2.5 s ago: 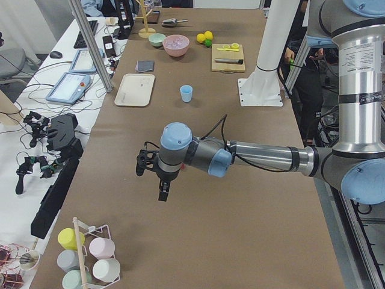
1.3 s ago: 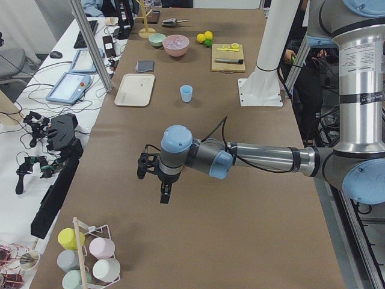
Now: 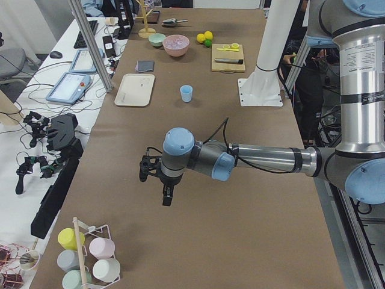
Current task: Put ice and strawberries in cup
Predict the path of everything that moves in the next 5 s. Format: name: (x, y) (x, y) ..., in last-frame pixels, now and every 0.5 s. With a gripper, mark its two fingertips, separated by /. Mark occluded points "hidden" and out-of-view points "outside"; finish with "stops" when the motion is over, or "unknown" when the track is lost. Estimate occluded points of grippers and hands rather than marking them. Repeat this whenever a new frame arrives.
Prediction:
right gripper: outside outside outside outside outside (178, 16)/(181, 12) (177, 23)/(181, 19) (176, 30)/(182, 26) (175, 36)/(181, 32) (174, 41)/(181, 37) (173, 45)/(180, 41)

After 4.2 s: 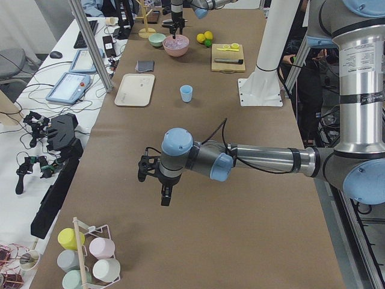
clear ice cube: (176, 46) (176, 46) (176, 46) (176, 46) (176, 46) (176, 46) (176, 46) (173, 44) (170, 41) (175, 54) (181, 69)
left gripper: (165, 205)/(166, 203) (165, 205)/(166, 203) (165, 205)/(166, 203) (165, 205)/(166, 203) (164, 205)/(166, 203) (162, 204)/(164, 202) (160, 203)/(161, 201) (157, 203)/(159, 200) stops
right gripper: (174, 39)/(181, 35) (174, 43)/(181, 39) (173, 47)/(180, 43) (174, 49)/(180, 45) (175, 49)/(180, 46) (175, 49)/(179, 46) (175, 48)/(178, 46) (173, 45)/(175, 44) (169, 41)/(171, 40) (174, 54)/(176, 53) (180, 70)/(182, 68)

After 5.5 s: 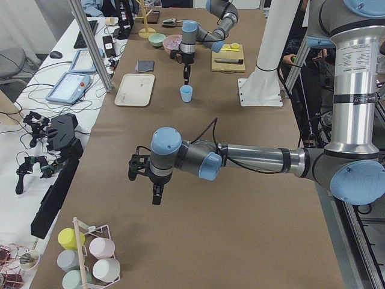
right gripper: (186, 84)/(187, 82) (187, 87)/(188, 85) (181, 79)/(183, 75) (176, 64)/(178, 61) (173, 45)/(175, 42) (173, 40)/(173, 37) (174, 39)/(170, 36) (177, 40)/(171, 37) (179, 43)/(173, 40) (180, 46)/(175, 43) (181, 48)/(176, 45)

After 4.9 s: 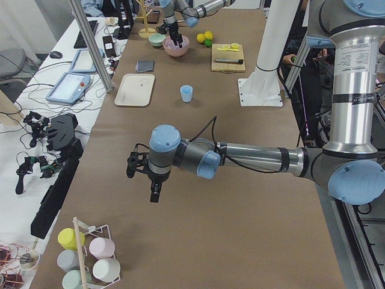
clear ice cube: (179, 47) (179, 47) (179, 47) (179, 47) (176, 45) (173, 42) (174, 47) (180, 61) (187, 76) (191, 86) hidden
right gripper: (181, 48)/(176, 45) (182, 48)/(177, 46) (181, 48)/(178, 47) (181, 48)/(179, 48) (178, 46)/(176, 45) (174, 43)/(172, 42) (174, 47)/(173, 46) (181, 61)/(180, 60) (187, 76)/(186, 75) (191, 87)/(191, 85) (189, 87)/(189, 84)

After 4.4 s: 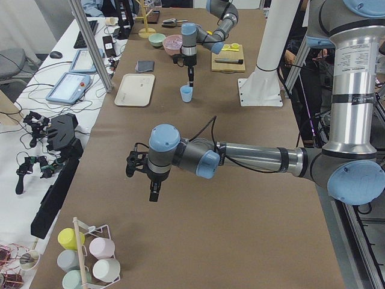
right gripper: (191, 87)/(191, 85) (190, 87)/(190, 84) (188, 87)/(188, 84) (184, 76)/(184, 73) (178, 55)/(179, 52) (174, 40)/(174, 37) (170, 37)/(170, 34) (167, 42)/(167, 39) (168, 46)/(169, 43) (170, 48)/(170, 45) (170, 48)/(171, 46)

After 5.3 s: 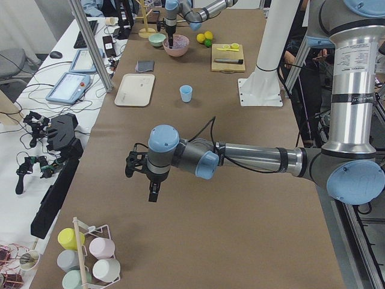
clear ice cube: (171, 46) (170, 46) (170, 45) (171, 45) (177, 50) (182, 56) (186, 68) (186, 75) (186, 82) hidden hidden
right gripper: (171, 48)/(171, 46) (170, 47)/(170, 45) (170, 46)/(170, 44) (170, 45)/(171, 44) (176, 50)/(177, 48) (182, 56)/(182, 54) (186, 69)/(186, 67) (186, 76)/(186, 74) (186, 83)/(186, 81) stops

